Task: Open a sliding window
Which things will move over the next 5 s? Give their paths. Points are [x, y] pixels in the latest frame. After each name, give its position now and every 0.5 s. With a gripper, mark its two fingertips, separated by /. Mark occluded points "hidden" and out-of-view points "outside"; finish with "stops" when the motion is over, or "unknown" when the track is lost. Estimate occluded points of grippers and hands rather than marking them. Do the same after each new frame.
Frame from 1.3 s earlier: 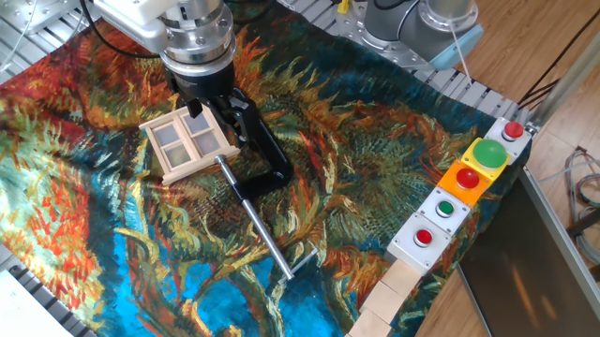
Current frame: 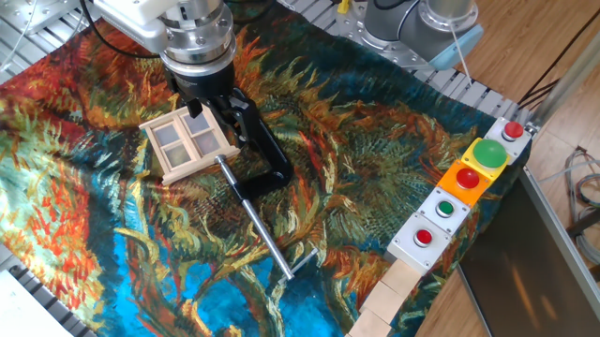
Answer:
gripper: [241, 141]/[200, 113] [241, 141]/[200, 113] [241, 141]/[200, 113] [241, 141]/[200, 113] [241, 141]/[200, 113] [241, 141]/[200, 113] [229, 139]/[211, 127] [227, 157]/[205, 148] [213, 158]/[213, 158] [208, 146]/[207, 146] [202, 128]/[201, 128]

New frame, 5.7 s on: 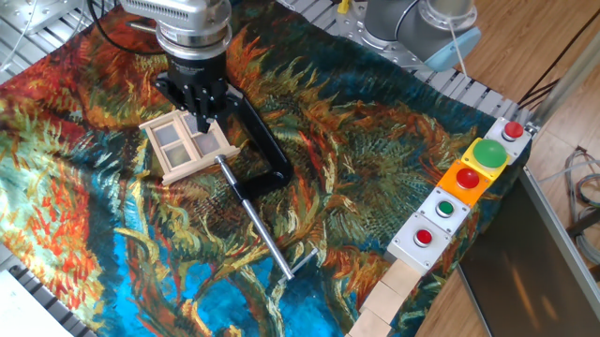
gripper: [206, 127]/[205, 127] [202, 114]/[202, 114] [186, 101]/[186, 101] [181, 105]/[180, 105] [176, 114]/[176, 114] [182, 130]/[181, 130] [184, 137]/[184, 137] [185, 141]/[184, 141] [178, 129]/[177, 129] stops

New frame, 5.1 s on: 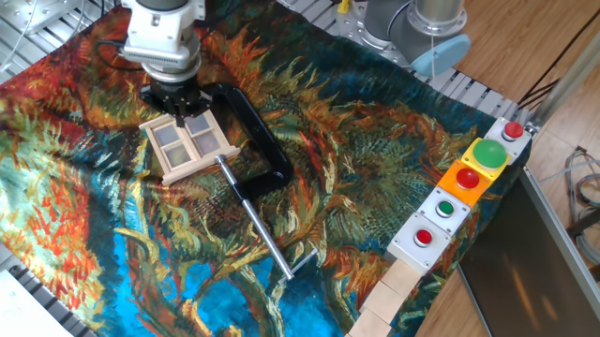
gripper: [183, 125]/[182, 125] [192, 118]/[191, 117] [198, 117]/[197, 117] [199, 118]/[198, 118] [198, 116]/[197, 116] [195, 118]/[194, 118] stops

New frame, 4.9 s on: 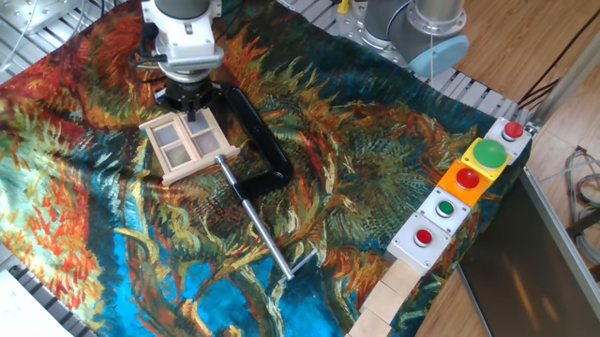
gripper: [192, 119]/[192, 119] [192, 117]/[191, 117] [190, 120]/[189, 120] [194, 125]/[193, 125] [195, 125]/[194, 125] [195, 126]/[194, 126] [196, 127]/[195, 127] [197, 128]/[196, 128] [198, 130]/[197, 130] [200, 133]/[199, 133] [203, 136]/[202, 136]

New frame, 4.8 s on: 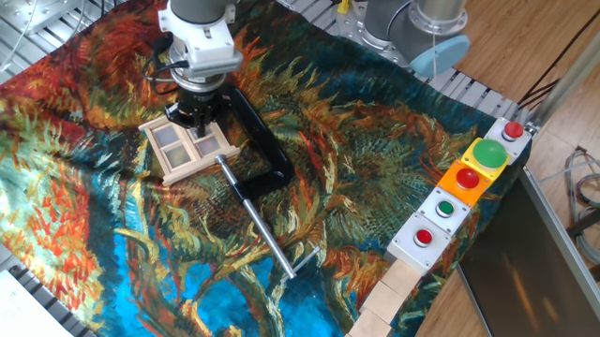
gripper: [201, 134]/[200, 135] [204, 138]/[203, 138] [201, 134]/[200, 135] [199, 132]/[198, 132] [202, 136]/[201, 136] [205, 139]/[204, 139] [207, 140]/[207, 140] [199, 130]/[199, 130] [191, 117]/[191, 117] stops

